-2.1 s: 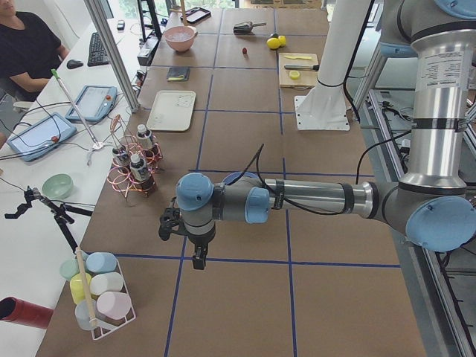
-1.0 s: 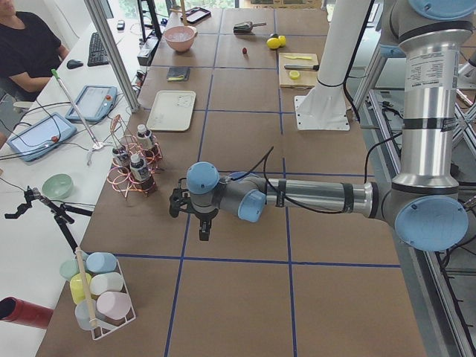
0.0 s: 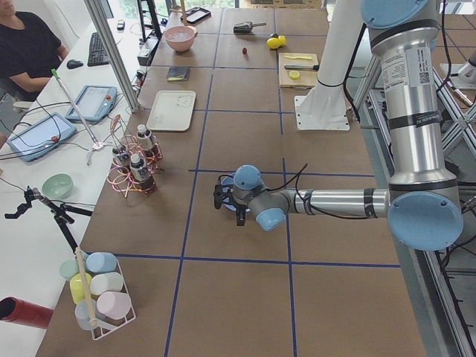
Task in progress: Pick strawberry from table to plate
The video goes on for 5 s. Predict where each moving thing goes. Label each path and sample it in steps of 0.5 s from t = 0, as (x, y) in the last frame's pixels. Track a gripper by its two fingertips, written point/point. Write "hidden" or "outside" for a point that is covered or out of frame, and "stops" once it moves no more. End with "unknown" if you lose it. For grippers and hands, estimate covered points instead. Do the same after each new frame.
blue plate: (243, 191) (244, 191) (245, 191) (246, 189) (238, 174) (218, 149) (211, 130) (223, 121) (235, 113) (242, 108) (242, 108)
left gripper: (240, 225)/(241, 218) (242, 223)/(242, 217) (244, 221)/(244, 216) (245, 217)/(245, 213) (238, 200)/(238, 196) (221, 171)/(221, 168) (214, 149)/(214, 146) (227, 138)/(227, 136) (239, 127)/(239, 125) (242, 121)/(242, 118) (233, 119)/(233, 116)
right gripper: outside outside outside outside outside outside outside outside outside (230, 17)/(231, 14) (236, 32)/(237, 29)

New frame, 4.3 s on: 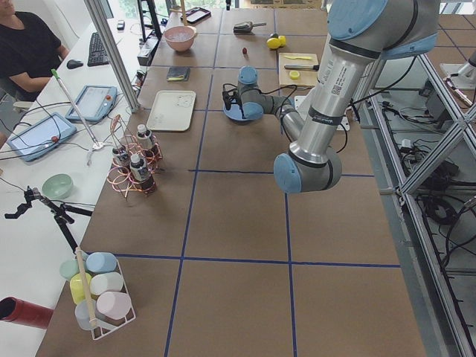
left gripper: (246, 121)/(246, 119) (237, 120)/(237, 117) (227, 118)/(228, 115) (221, 118)/(222, 114) (221, 118)/(222, 114) (221, 118)/(222, 114) (220, 118)/(222, 114) (213, 130)/(215, 126) (204, 146)/(207, 142) (196, 161)/(198, 157) (191, 177)/(191, 172)
right gripper: (228, 10)/(228, 8) (234, 26)/(234, 23) (240, 41)/(240, 37) (244, 52)/(244, 48) (243, 54)/(243, 51) (244, 54)/(244, 51) (245, 54)/(245, 52) (242, 60)/(242, 58) (238, 68)/(238, 66) (235, 75)/(235, 73) (236, 90)/(236, 87)

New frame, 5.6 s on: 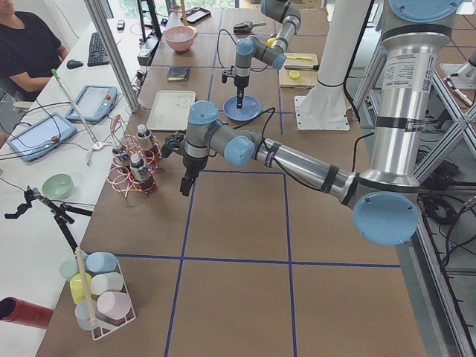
left gripper: (185, 196)/(183, 191) (184, 196)/(182, 191) (183, 202)/(181, 197) (182, 212)/(180, 207) (181, 222)/(179, 217) (185, 236)/(185, 232) (189, 251)/(193, 247) (190, 255)/(195, 251) stops
right gripper: (239, 109)/(239, 106) (240, 111)/(240, 108) (236, 98)/(236, 95) (228, 72)/(228, 69) (220, 47)/(220, 44) outside outside outside outside outside outside

